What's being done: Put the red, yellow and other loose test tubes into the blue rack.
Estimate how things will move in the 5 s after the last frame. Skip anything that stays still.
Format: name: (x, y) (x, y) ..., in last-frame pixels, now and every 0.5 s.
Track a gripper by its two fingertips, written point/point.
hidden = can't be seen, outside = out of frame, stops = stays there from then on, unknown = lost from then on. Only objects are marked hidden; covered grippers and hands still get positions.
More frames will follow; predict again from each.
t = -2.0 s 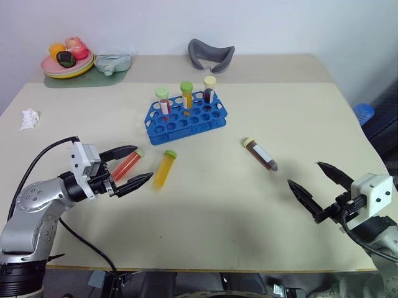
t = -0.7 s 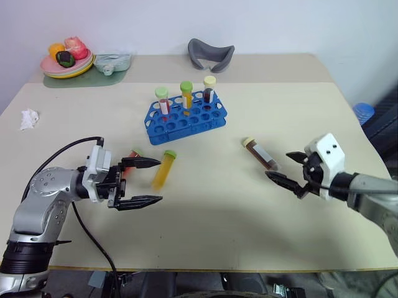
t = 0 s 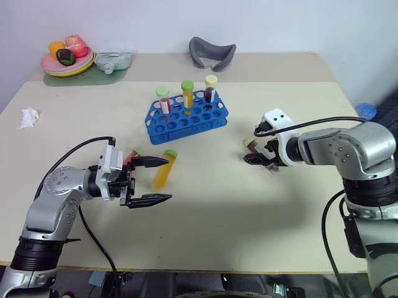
dark brown test tube with cream cap: (261, 155) (259, 154) (258, 154) (231, 69) (216, 86) (209, 92) (221, 99) (234, 105) (251, 137) (252, 166) (245, 166)
left gripper: (169, 162)/(172, 196) (171, 164)/(174, 197) (172, 165)/(176, 199) (165, 157)/(174, 188) (157, 147)/(170, 174) (150, 146)/(167, 172) (152, 145)/(168, 170) (154, 143)/(170, 169) (160, 143)/(175, 168) (163, 143)/(177, 168) (164, 146)/(178, 171)
right gripper: (244, 159)/(262, 145) (247, 157)/(261, 147) (251, 156)/(260, 148) (220, 65)/(238, 61) (208, 81)/(223, 78) (201, 88)/(216, 86) (213, 95)/(228, 93) (225, 103)/(240, 100) (242, 134)/(255, 129) (242, 164)/(253, 158) (235, 166)/(248, 157)

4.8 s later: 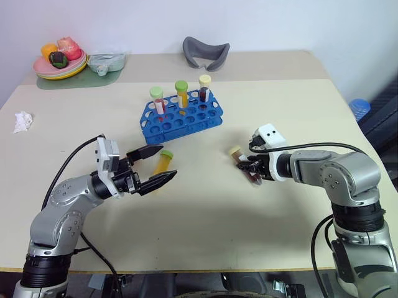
dark brown test tube with cream cap: (246, 166) (244, 167) (243, 168) (242, 168) (238, 164) (230, 84) (221, 73) (218, 85) (216, 96) (216, 99) (213, 104)
right gripper: (236, 165)/(248, 158) (233, 166)/(248, 155) (229, 167)/(247, 155) (223, 164)/(238, 154) (224, 156)/(235, 149) (224, 68)/(239, 66) (219, 56)/(235, 57) (215, 70)/(231, 71) (212, 84)/(228, 85) (209, 86)/(226, 83) (202, 90)/(221, 82)

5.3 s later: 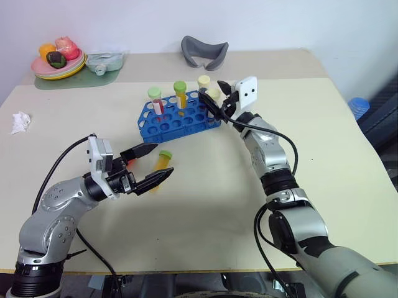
yellow test tube with green cap: (164, 170) (164, 170) (164, 170) (164, 170) (164, 170) (164, 170) (164, 170) (163, 169) (160, 167) (162, 149) (174, 114)
left gripper: (159, 144)/(174, 168) (155, 139)/(173, 160) (140, 142)/(162, 158) (132, 159)/(154, 175) (140, 156)/(161, 173) (147, 156)/(167, 172) (152, 156)/(170, 171) (158, 154)/(173, 167) (159, 156)/(169, 164) (160, 141)/(170, 147) (168, 107)/(181, 113)
right gripper: (198, 92)/(218, 81) (218, 83)/(240, 69) (246, 159)/(261, 138) (263, 193)/(275, 168) (260, 185)/(271, 154) (258, 184)/(269, 150) (259, 181)/(270, 147) (259, 181)/(272, 148) (261, 180)/(275, 147) (261, 178)/(275, 145) (261, 173)/(275, 140)

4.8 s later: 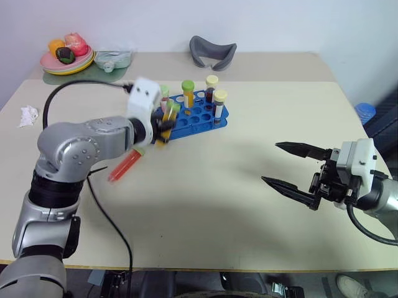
yellow test tube with green cap: (167, 124) (183, 99) (203, 98) (201, 100) (198, 103) (198, 109) (196, 113) stops
left gripper: (163, 118)/(175, 124) (176, 91)/(192, 97) (198, 89)/(213, 92) (196, 91)/(210, 95) (193, 93)/(207, 99) (192, 101)/(205, 106) (189, 105)/(209, 114) (170, 113)/(194, 125) (142, 132)/(162, 146) (121, 148)/(139, 163) (129, 146)/(147, 162)
right gripper: (261, 177)/(275, 144) (261, 168)/(276, 135) (265, 143)/(285, 117) (264, 143)/(286, 118) (263, 143)/(287, 118) (264, 142)/(288, 118) (264, 142)/(288, 118) (254, 149)/(275, 123) (238, 163)/(251, 132) (225, 172)/(233, 138) (228, 171)/(239, 138)

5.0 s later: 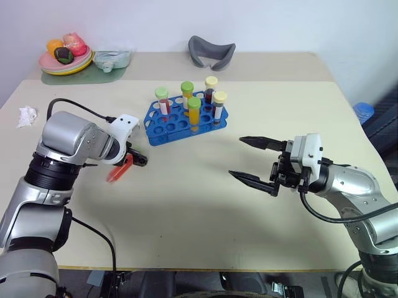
red test tube with pale green cap: (126, 166) (126, 166) (129, 167) (141, 160) (159, 96) (167, 107) (176, 106) (173, 108) (175, 110) (172, 112) (167, 111)
left gripper: (129, 146)/(147, 162) (131, 146)/(148, 162) (131, 152)/(142, 160) (143, 145)/(156, 152) (150, 78)/(170, 81) (158, 92)/(176, 94) (169, 92)/(185, 94) (164, 95)/(181, 97) (167, 98)/(185, 99) (163, 99)/(180, 100) (157, 99)/(174, 101)
right gripper: (228, 171)/(239, 138) (230, 178)/(239, 144) (229, 179)/(239, 144) (229, 174)/(239, 140) (233, 154)/(247, 124) (234, 137)/(253, 114) (234, 140)/(254, 117) stops

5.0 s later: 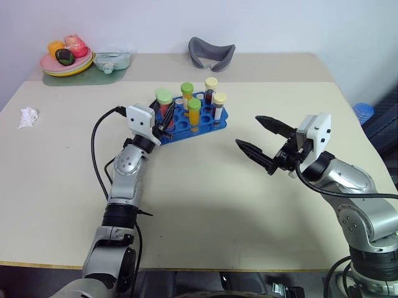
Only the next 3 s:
red test tube with pale green cap: (167, 111) (166, 110) (172, 112) (171, 109) (166, 111) (175, 121) (174, 123)
left gripper: (157, 99)/(174, 101) (156, 98)/(173, 100) (163, 100)/(180, 101) (163, 96)/(180, 98) (158, 98)/(174, 101) (169, 110)/(186, 116) (167, 107)/(189, 121)

